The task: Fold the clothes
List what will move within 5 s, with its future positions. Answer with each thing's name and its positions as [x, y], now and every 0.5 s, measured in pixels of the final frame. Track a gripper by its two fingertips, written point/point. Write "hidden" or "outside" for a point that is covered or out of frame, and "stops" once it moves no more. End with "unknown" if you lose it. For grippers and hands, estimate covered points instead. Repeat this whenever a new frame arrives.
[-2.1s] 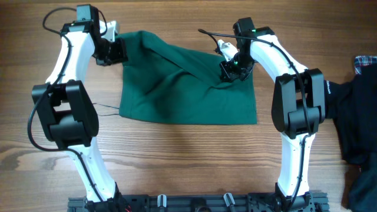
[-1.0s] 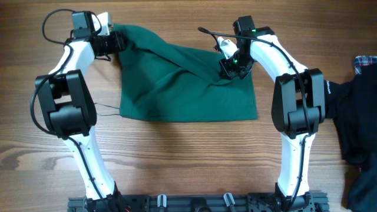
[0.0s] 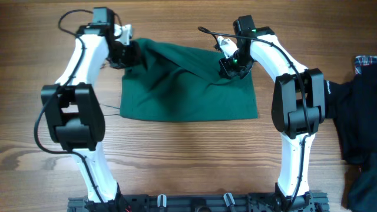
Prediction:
green garment: [186, 84] [186, 84] [185, 83] [184, 83] [186, 80] [185, 79] [183, 78] [183, 77] stops
robot's left gripper: [140, 62]/[140, 62] [138, 71]/[155, 67] [112, 73]/[126, 52] [114, 66]/[120, 50] [121, 37]/[121, 37] [116, 15]/[116, 15] [117, 20]/[125, 16] [98, 14]/[107, 11] [127, 52]/[128, 52] [122, 50]/[136, 44] [134, 110]/[149, 104]
robot's right gripper: [222, 75]/[223, 74] [222, 74]/[223, 74] [222, 74]/[223, 73] [222, 74]/[223, 73] [219, 61]/[222, 60] [218, 37]/[228, 34] [221, 50]/[226, 48] [221, 52]/[227, 50] [226, 51]/[233, 49] [227, 49]/[236, 47] [226, 51]/[237, 48]

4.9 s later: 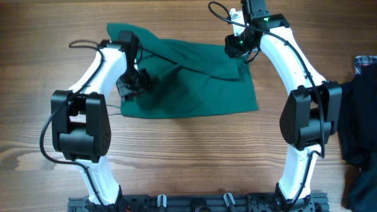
green garment: [183, 77] [170, 82] [169, 82] [168, 82] [168, 82] [168, 82] [171, 80] [173, 76] [174, 73] stops
robot's left gripper: [135, 99]/[150, 93] [117, 113]/[132, 110] [114, 113]/[130, 109] [114, 113]/[131, 109] [114, 113]/[131, 109] [114, 113]/[131, 109] [114, 113]/[131, 109] [114, 112]/[131, 109] [114, 108]/[130, 104] [119, 87]/[135, 82] [123, 66]/[139, 60]
robot's right gripper: [226, 51]/[237, 48] [226, 53]/[237, 51] [216, 71]/[226, 70] [217, 74]/[218, 74] [215, 60]/[223, 61] [216, 73]/[227, 74] [210, 67]/[210, 67] [228, 19]/[229, 19] [220, 18]/[240, 13] [241, 36]/[241, 36] [223, 94]/[223, 94]

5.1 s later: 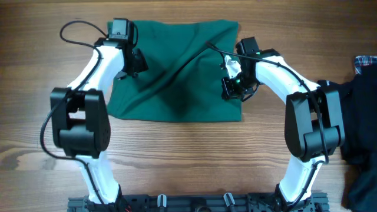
green garment: [176, 72] [178, 74] [181, 74] [184, 75] stops
robot's left gripper: [127, 72]/[142, 66] [127, 68]/[142, 63] [117, 66]/[132, 60] [102, 53]/[117, 46] [133, 37]/[148, 33] [132, 45]/[145, 41] [119, 35]/[133, 30] [138, 48]/[154, 43] [142, 71]/[156, 65] [135, 63]/[152, 57] [118, 17]/[146, 6]
robot's right gripper: [223, 97]/[223, 97] [231, 107]/[231, 107] [237, 110]/[238, 110] [236, 109]/[244, 109] [226, 68]/[238, 67] [228, 77]/[238, 76] [234, 77]/[243, 75] [224, 19]/[233, 17] [225, 36]/[226, 36] [228, 29]/[249, 24] outside

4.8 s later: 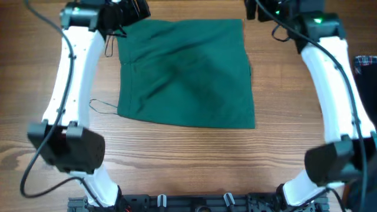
robot's left gripper: [119, 20]/[147, 8] [118, 17]/[146, 6] [118, 17]/[146, 6] [117, 11]/outside [114, 88]/[142, 75] [116, 114]/[141, 102] [119, 121]/[143, 109] [120, 121]/[144, 109] [120, 120]/[143, 109] [130, 114]/[135, 111] [131, 97]/[131, 97]
robot's right gripper: outside outside outside [241, 16]/[272, 10] [245, 76]/[274, 83] [238, 104]/[262, 112] [237, 110]/[261, 118] [240, 118]/[257, 124] [240, 120]/[251, 123] [247, 117]/[247, 117] [249, 106]/[250, 106]

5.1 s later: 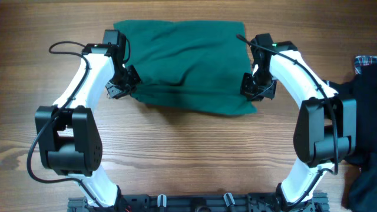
green garment: [187, 65] [186, 59] [185, 53] [184, 56] [183, 58] [183, 59] [183, 57] [186, 54] stops
robot's left gripper: [131, 93]/[131, 93] [124, 75]/[128, 73] [121, 71]/[125, 69] [109, 64]/[133, 53] [122, 81]/[122, 81] [140, 116]/[141, 116] [129, 108]/[146, 102] [134, 77]/[134, 77] [137, 72]/[143, 68] [128, 71]/[147, 62] [130, 71]/[155, 61]
robot's right gripper: [250, 100]/[250, 100] [250, 68]/[251, 68] [241, 62]/[241, 62] [229, 51]/[248, 52] [242, 73]/[249, 73] [241, 75]/[245, 75] [240, 73]/[245, 74] [239, 69]/[244, 70] [237, 64]/[243, 65] [240, 70]/[241, 70] [242, 71]/[257, 72]

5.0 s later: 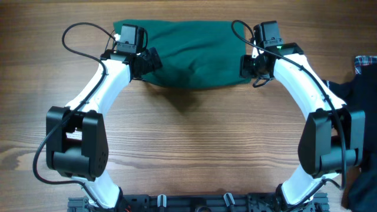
green garment: [187, 54] [186, 54] [186, 54] [185, 56] [184, 57] [184, 57] [184, 55] [184, 55] [184, 55] [183, 56] [182, 59]
robot's left gripper: [130, 71]/[155, 61] [125, 56]/[148, 51] [126, 60]/[139, 57] [124, 80]/[124, 80] [125, 82]/[126, 82] [126, 81]/[126, 81] [124, 71]/[125, 70] [123, 72]/[125, 71] [122, 72]/[126, 71] [115, 64]/[119, 63] [117, 62]/[117, 61]
robot's right gripper: [242, 71]/[257, 72] [241, 66]/[257, 67] [241, 67]/[257, 67] [242, 73]/[258, 73] [240, 69]/[256, 68] [247, 75]/[247, 75] [246, 65]/[248, 65] [244, 67]/[253, 67] [247, 72]/[247, 72] [247, 48]/[247, 48] [247, 59]/[247, 59]

